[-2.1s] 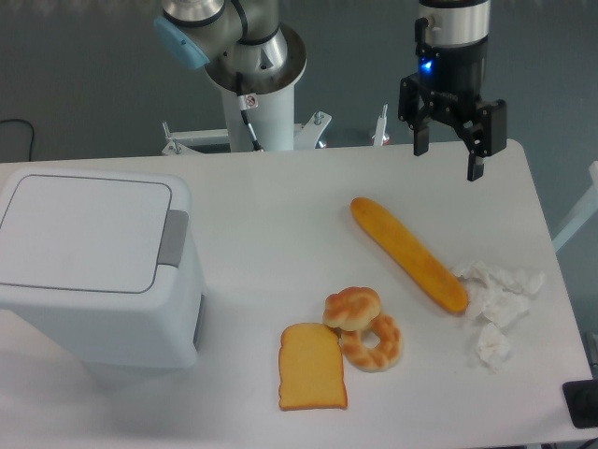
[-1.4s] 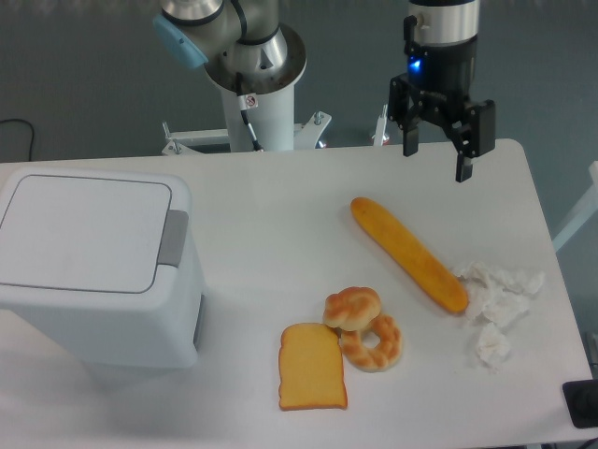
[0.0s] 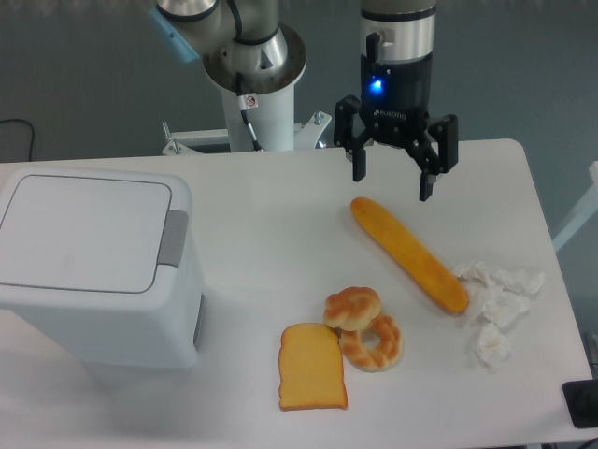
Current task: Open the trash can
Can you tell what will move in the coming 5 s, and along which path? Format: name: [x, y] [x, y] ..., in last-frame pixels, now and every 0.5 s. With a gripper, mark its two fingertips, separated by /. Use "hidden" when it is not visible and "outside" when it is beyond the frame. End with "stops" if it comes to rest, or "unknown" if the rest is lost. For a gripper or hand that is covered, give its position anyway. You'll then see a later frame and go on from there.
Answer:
gripper: [419, 198]/[359, 180] [426, 202]/[359, 190] [391, 214]/[320, 204] [378, 219]/[306, 212] [321, 239]/[249, 230] [307, 239]/[239, 236] [294, 241]/[227, 237] [288, 239]/[223, 235] [268, 245]/[202, 237] [267, 247]/[202, 240] [262, 250]/[197, 242]

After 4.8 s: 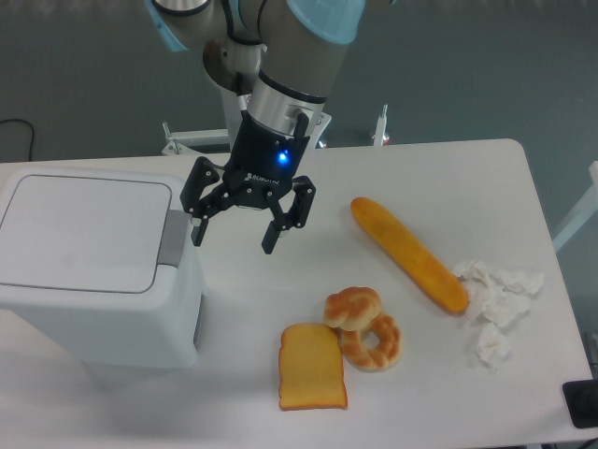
white trash can lid: [85, 233] [85, 233] [85, 233] [85, 233] [85, 233] [85, 233] [85, 233] [85, 233] [85, 233] [23, 194] [11, 196]
gripper: [263, 249]/[197, 242] [261, 249]/[196, 242] [255, 250]/[190, 243] [249, 252]/[185, 244] stops

